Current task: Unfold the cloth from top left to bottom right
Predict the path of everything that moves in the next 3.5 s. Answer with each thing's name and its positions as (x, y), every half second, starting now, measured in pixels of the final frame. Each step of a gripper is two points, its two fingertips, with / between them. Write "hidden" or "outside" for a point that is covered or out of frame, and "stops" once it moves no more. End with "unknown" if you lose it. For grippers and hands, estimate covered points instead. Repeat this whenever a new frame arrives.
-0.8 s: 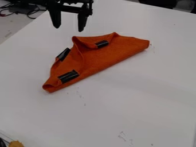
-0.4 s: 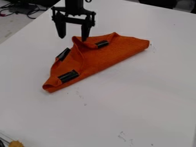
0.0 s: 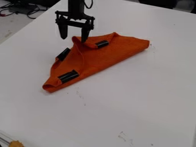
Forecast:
orange cloth with black tape: (92, 58) (92, 58) (92, 58) (93, 58) (93, 61) (94, 66) (96, 69) (98, 71)
black robot gripper: (64, 39)/(83, 42) (68, 41)/(81, 44) (72, 44)/(79, 45) (84, 46)/(88, 47) (103, 56)/(108, 57) (116, 72)/(123, 74) (116, 76)/(132, 81) (116, 80)/(141, 89)

